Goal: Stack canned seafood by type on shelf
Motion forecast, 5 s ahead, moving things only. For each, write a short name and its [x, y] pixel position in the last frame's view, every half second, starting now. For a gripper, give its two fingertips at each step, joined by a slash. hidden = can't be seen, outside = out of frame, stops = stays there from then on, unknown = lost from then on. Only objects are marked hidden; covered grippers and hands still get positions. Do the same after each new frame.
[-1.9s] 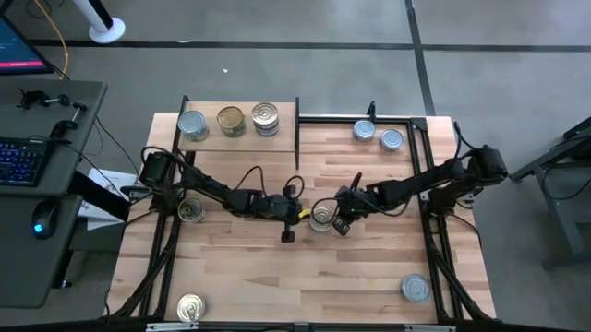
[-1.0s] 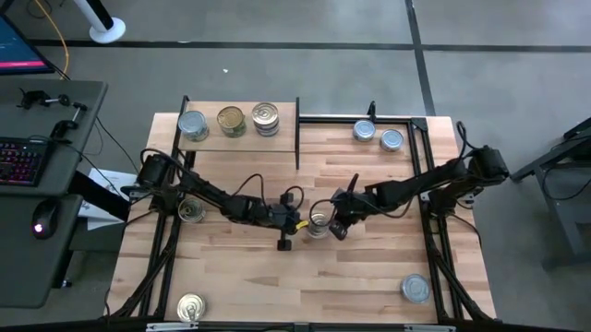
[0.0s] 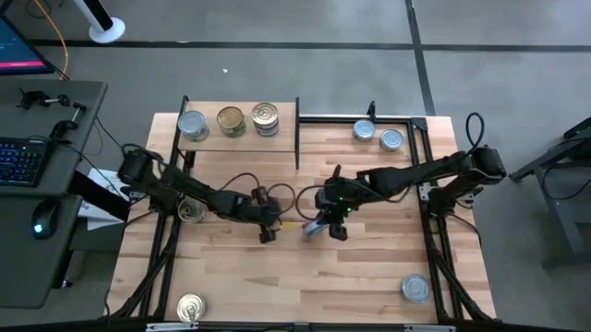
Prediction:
silver can with purple label: [316, 228] [320, 225] hidden [274, 172] [271, 149] [268, 126] [264, 102] stops
robot's left gripper: [278, 216]/[278, 216] [269, 215]/[269, 215] [248, 192]/[248, 192] [227, 172]/[227, 172] stops
robot's right gripper: [317, 224]/[316, 221] [320, 233]/[313, 212] [322, 225]/[318, 212] [280, 177]/[279, 166] [268, 115]/[268, 104] [266, 114]/[265, 102] [266, 113]/[266, 100] [266, 114]/[266, 100] [267, 120]/[268, 98] [266, 117]/[268, 94] [264, 126]/[266, 102]

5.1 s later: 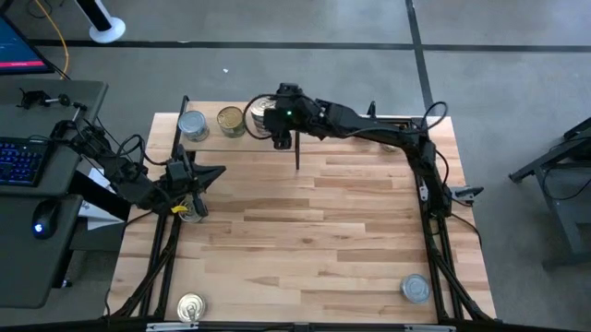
small bluish-silver can: [392, 140] [392, 140] [392, 140] hidden hidden [391, 147] hidden [310, 228] [308, 229] [307, 232] [307, 234]
robot's left gripper: [225, 167]/[225, 167] [225, 167]/[225, 167] [225, 167]/[225, 167] [225, 166]/[225, 166] [220, 157]/[220, 157] [231, 171]/[231, 171] [254, 197]/[254, 197] [280, 220]/[280, 220] [298, 230]/[298, 230] stops
robot's right gripper: [267, 126]/[270, 102] [295, 171]/[298, 150] [353, 209]/[355, 188] [376, 152]/[391, 143] [390, 141]/[391, 140] [389, 150]/[390, 150] [366, 184]/[366, 184] [309, 225]/[309, 225] [326, 232]/[326, 232] [326, 235]/[326, 235] [324, 231]/[324, 231]

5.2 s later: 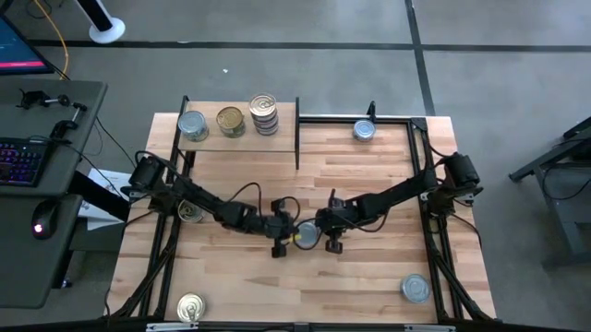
small bluish-silver can: [307, 235] [304, 236] [302, 236] [301, 236] [299, 236] hidden hidden [226, 165] [224, 136] [258, 139] [295, 153]
robot's left gripper: [297, 232]/[297, 232] [292, 232]/[292, 232] [288, 230]/[288, 230] [262, 213]/[262, 213] [260, 219]/[260, 219] [222, 172]/[222, 172] [195, 143]/[195, 143] [187, 145]/[187, 145] [204, 145]/[204, 145] [225, 146]/[225, 146] [264, 150]/[267, 159]
robot's right gripper: [321, 230]/[321, 230] [313, 234]/[313, 234] [301, 230]/[301, 230] [296, 226]/[295, 222] [301, 239]/[291, 220] [301, 237]/[293, 222] [281, 219]/[278, 213] [230, 165]/[231, 158] [233, 140]/[234, 133] [265, 142]/[266, 133] [305, 155]/[305, 146]

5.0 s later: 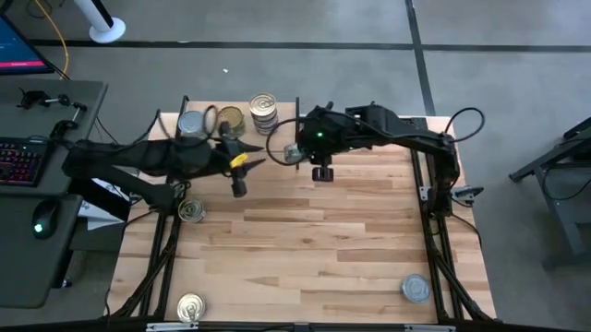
small bluish-silver can: [295, 153] [288, 153] [283, 152] [281, 152] [227, 128] [196, 119] hidden hidden hidden [190, 106] [190, 106]
robot's left gripper: [264, 150]/[267, 159] [272, 141]/[278, 158] [273, 141]/[278, 159] [273, 146]/[275, 155] [209, 124]/[215, 130] [189, 124]/[194, 130] [193, 120]/[200, 125] [181, 106]/[186, 112] [185, 100]/[189, 106] [184, 102]/[188, 109] [188, 104]/[195, 115]
robot's right gripper: [305, 155]/[305, 146] [296, 154]/[296, 145] [290, 155]/[290, 146] [290, 156]/[290, 143] [302, 141]/[305, 120] [303, 135]/[306, 115] [301, 136]/[304, 115] [297, 136]/[301, 116] stops

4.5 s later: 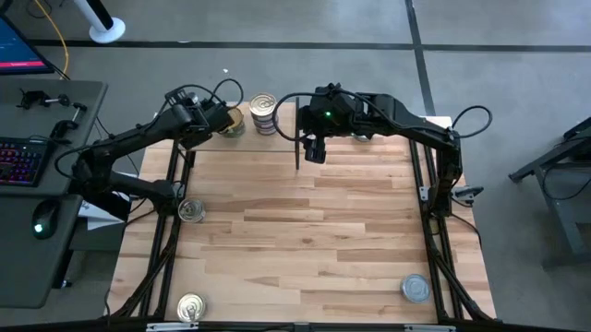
silver can with blue label: [191, 307] [191, 307] [191, 307] [191, 307] [191, 307] [191, 307] [191, 307] [206, 299] [259, 258] [294, 232] [293, 232]
robot's left gripper: [184, 102]/[188, 109] [188, 104]/[195, 115] [188, 101]/[195, 115] [188, 107]/[195, 121] [240, 160]/[245, 172] [210, 254]/[210, 256] [185, 301]/[185, 301] [192, 309]/[192, 309] [259, 256]/[259, 256] [294, 230]/[294, 230] [282, 233]/[282, 233]
robot's right gripper: [296, 138]/[299, 118] [296, 138]/[299, 118] [296, 138]/[299, 118] [295, 137]/[298, 117] [298, 137]/[301, 117] [307, 179]/[309, 163] [337, 249]/[337, 249] [341, 256]/[341, 256] [343, 219]/[343, 219] [338, 222]/[338, 222] [321, 233]/[321, 233]

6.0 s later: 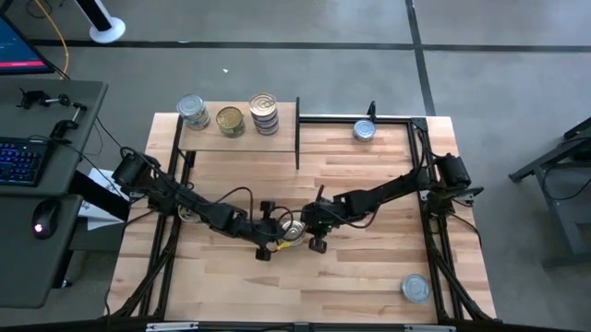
silver can with blue label: [292, 232] [289, 234] [287, 237] [285, 236] [284, 236] [284, 235] [266, 198] [251, 145] [262, 97] stops
robot's left gripper: [284, 232]/[284, 232] [278, 232]/[278, 232] [258, 210]/[258, 210] [251, 193]/[251, 193] [257, 196]/[257, 196] [249, 179]/[249, 179] [221, 144]/[221, 144] [208, 138]/[208, 138] [214, 143]/[214, 143] [219, 147]/[219, 147] [219, 147]/[219, 147]
robot's right gripper: [305, 232]/[305, 232] [295, 232]/[295, 232] [291, 227]/[291, 226] [291, 240]/[284, 224] [291, 240]/[283, 223] [290, 242]/[282, 226] [282, 234]/[278, 224] [257, 143]/[257, 131] [267, 106]/[266, 94] stops

